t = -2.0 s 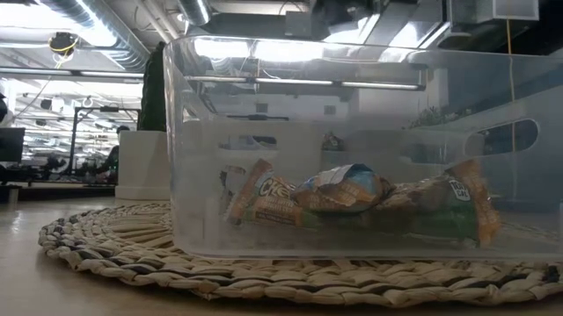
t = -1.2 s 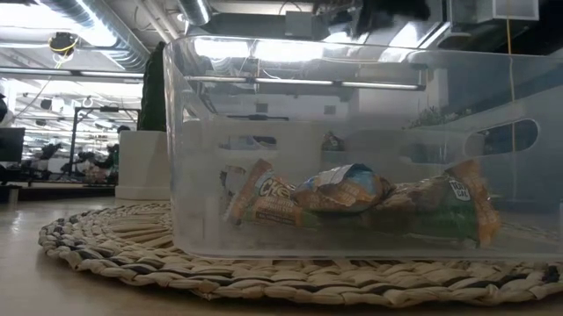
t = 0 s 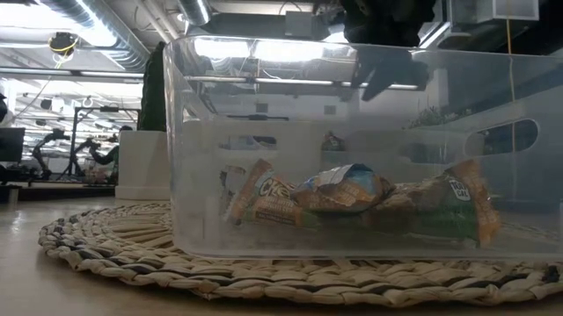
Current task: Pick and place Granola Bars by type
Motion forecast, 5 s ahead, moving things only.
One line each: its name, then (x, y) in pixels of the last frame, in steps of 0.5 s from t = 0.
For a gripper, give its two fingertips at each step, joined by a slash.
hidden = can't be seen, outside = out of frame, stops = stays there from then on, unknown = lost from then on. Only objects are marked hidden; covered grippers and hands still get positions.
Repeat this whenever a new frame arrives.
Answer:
robot's left gripper: outside outside outside outside (252, 102)/(245, 94) (265, 151)/(254, 146) (267, 179)/(257, 176) (262, 177)/(261, 177) (261, 163)/(261, 163) (240, 160)/(240, 160) (241, 161)/(234, 160)
robot's right gripper: (353, 94)/(363, 105) (331, 67)/(343, 91) (335, 36)/(330, 67) (331, 66)/(330, 83) (373, 45)/(374, 56) (382, 38)/(378, 48) stops

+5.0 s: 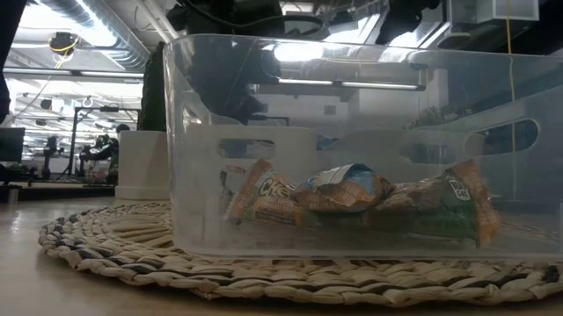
robot's left gripper: (241, 161)/(234, 160) (273, 88)/(271, 87) (282, 25)/(286, 24) (280, 25)/(284, 25) (279, 26)/(283, 26) (278, 31)/(281, 31) (278, 31)/(281, 31) outside outside outside outside
robot's right gripper: (383, 39)/(378, 50) (356, 98)/(352, 109) (342, 161)/(340, 164) (339, 164)/(338, 165) (350, 169)/(350, 169) (361, 151)/(361, 151) (381, 155)/(381, 157) (379, 126)/(378, 135) (407, 20)/(408, 28) outside outside/(435, 0)

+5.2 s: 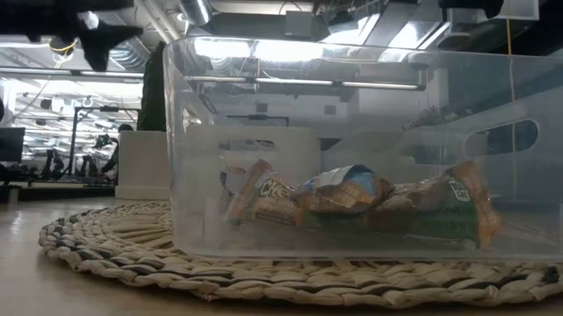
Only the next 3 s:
robot's left gripper: (145, 25)/(136, 2) (156, 80)/(148, 66) stops
robot's right gripper: outside/(438, 10) outside/(442, 2) (474, 2)/(457, 14) (467, 26)/(450, 35) (455, 67)/(439, 77) (465, 76)/(447, 90) (465, 76)/(447, 90)

